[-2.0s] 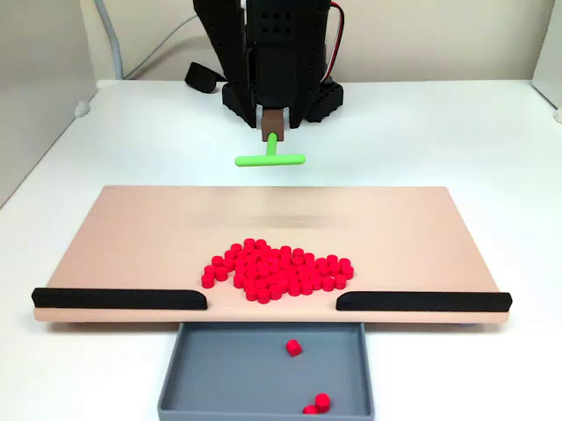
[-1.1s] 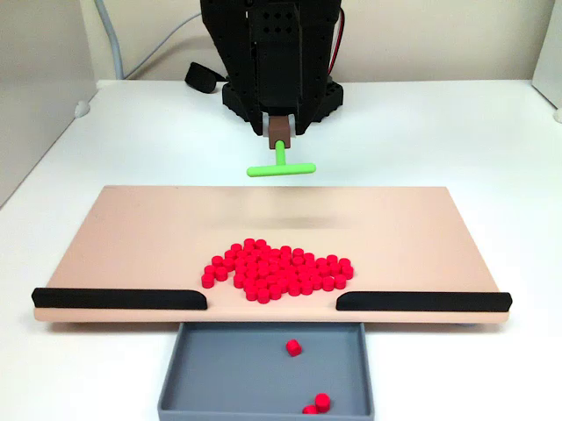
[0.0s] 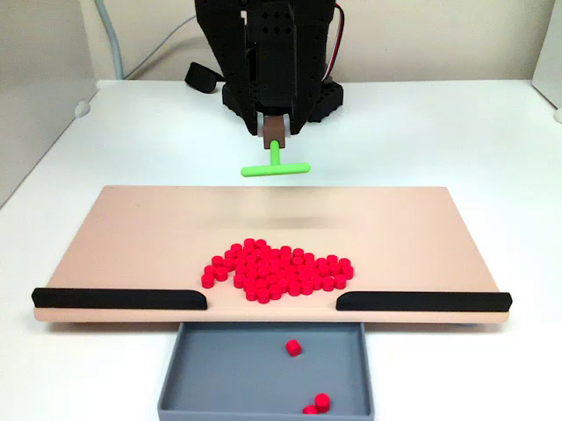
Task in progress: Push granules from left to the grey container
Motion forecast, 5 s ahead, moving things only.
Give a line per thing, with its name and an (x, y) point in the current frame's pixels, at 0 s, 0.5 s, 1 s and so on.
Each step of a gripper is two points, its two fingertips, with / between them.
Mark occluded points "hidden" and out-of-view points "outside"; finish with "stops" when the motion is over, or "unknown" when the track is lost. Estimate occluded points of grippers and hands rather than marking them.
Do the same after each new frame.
green T-shaped pusher with brown handle: (275, 147) (270, 147) (292, 149) (312, 152) (340, 154) (379, 188) (415, 223) (413, 230) (410, 238) (408, 246) (403, 252)
gripper: (263, 135)/(276, 134) (260, 135)/(273, 134) (282, 135)/(297, 135) (328, 131)/(339, 134) (362, 134)/(371, 140) (409, 166)/(417, 172) (449, 201)/(458, 209) (447, 213)/(456, 222) (451, 222)/(460, 230) (441, 230)/(449, 239) (438, 236)/(444, 244)

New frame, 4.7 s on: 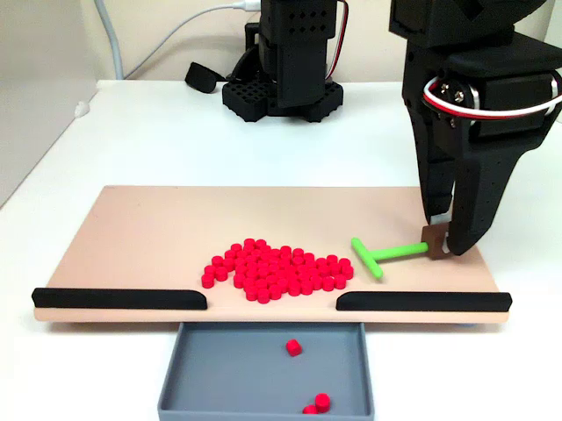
green T-shaped pusher with brown handle: (407, 250) (400, 253) (393, 257) (388, 259) (384, 260) (381, 261) (378, 262) (375, 263) (371, 264) (367, 265) (365, 266)
gripper: (441, 231)/(448, 240) (436, 239)/(442, 247) (424, 243)/(431, 253) (416, 246)/(422, 254) (406, 248)/(412, 258) (404, 249)/(411, 258) (400, 251)/(407, 261) (395, 253)/(402, 263) (392, 254)/(399, 264) (387, 255)/(394, 264) (386, 255)/(393, 264)

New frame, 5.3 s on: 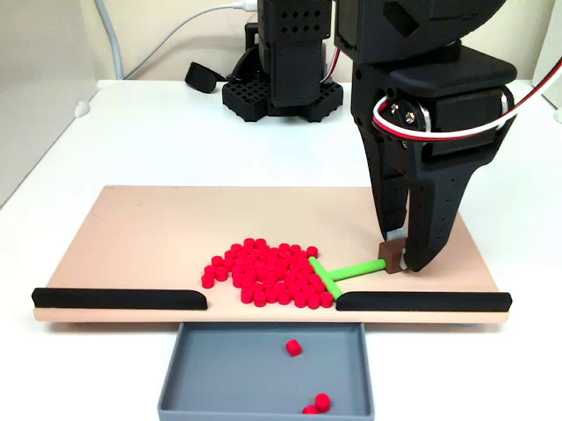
green T-shaped pusher with brown handle: (363, 268) (358, 269) (356, 270) (353, 271) (351, 273) (350, 273) (347, 274) (342, 275) (343, 266) (347, 227) (342, 201)
pile of red granules: (269, 273) (267, 274) (266, 274) (265, 274) (263, 274) (262, 274) (261, 273) (259, 273) (258, 272) stops
gripper: (382, 256)/(389, 265) (377, 256)/(386, 267) (374, 257)/(382, 267) (373, 257)/(381, 267) (370, 258)/(379, 268) (368, 258)/(378, 267) (365, 258)/(374, 268) (359, 259)/(368, 268) (360, 257)/(369, 266) (399, 198)/(412, 205) (377, 119)/(390, 122)

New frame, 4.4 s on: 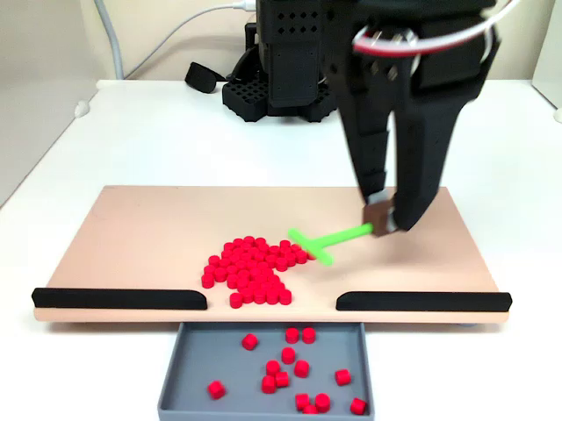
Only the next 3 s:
green T-shaped pusher with brown handle: (348, 232) (343, 206) (338, 180) (334, 153) (304, 126) (296, 122) (290, 118)
gripper: (380, 219)/(391, 226) (377, 124)/(391, 127) (384, 118)/(398, 121) (325, 134)/(341, 135) (290, 111)/(306, 111) (279, 112)/(294, 112) (278, 106)/(294, 106)

